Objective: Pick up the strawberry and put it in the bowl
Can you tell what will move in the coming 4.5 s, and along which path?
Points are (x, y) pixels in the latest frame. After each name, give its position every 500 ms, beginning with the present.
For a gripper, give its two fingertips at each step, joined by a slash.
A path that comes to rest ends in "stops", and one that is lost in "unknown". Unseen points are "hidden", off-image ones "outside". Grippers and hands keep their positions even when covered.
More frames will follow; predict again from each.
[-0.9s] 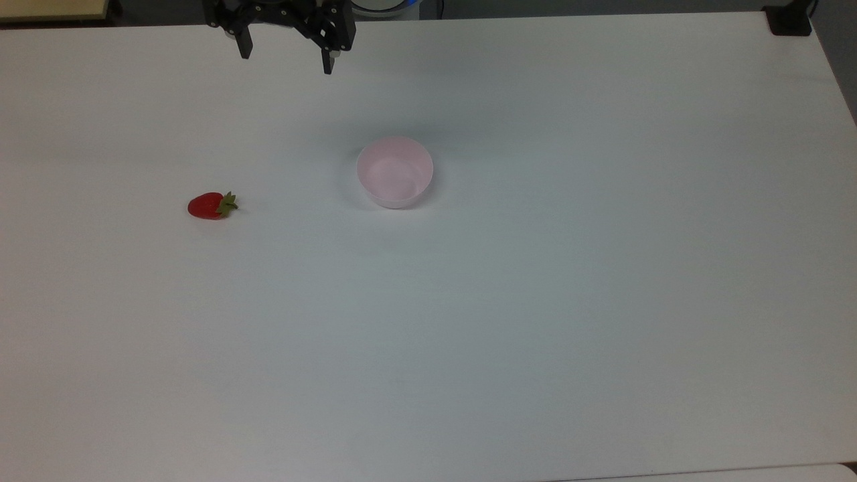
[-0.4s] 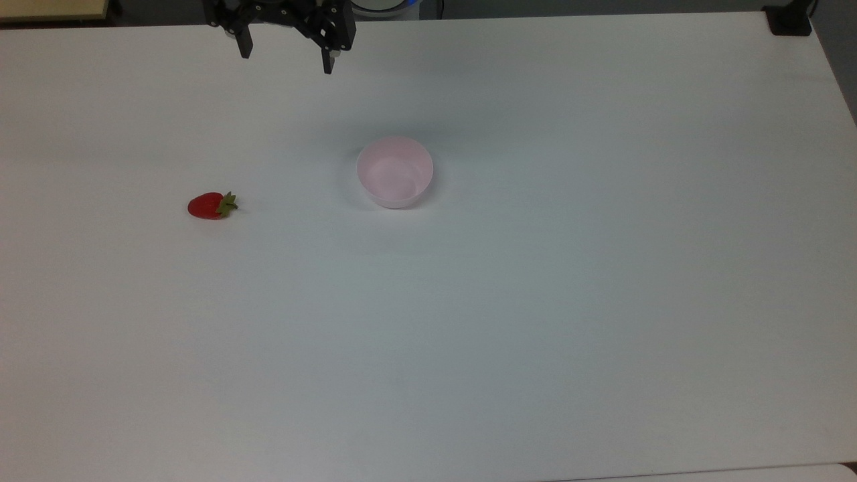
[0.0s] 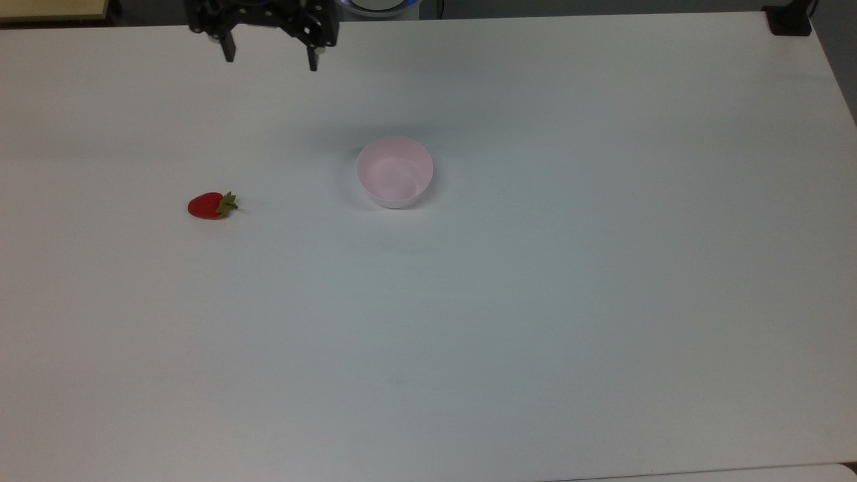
red strawberry: (212, 206) (212, 206) (212, 206) (211, 209) (219, 211) (244, 201) (304, 154) (398, 176) (409, 175) (408, 175)
gripper: (237, 60)/(312, 69) (185, 95)/(256, 84) (169, 183)/(218, 147) (174, 222)/(208, 189) (187, 217)/(206, 199) (217, 206)/(238, 190) (275, 158)/(295, 140) (353, 153)/(376, 133) (329, 145)/(388, 130) (298, 98)/(368, 105)

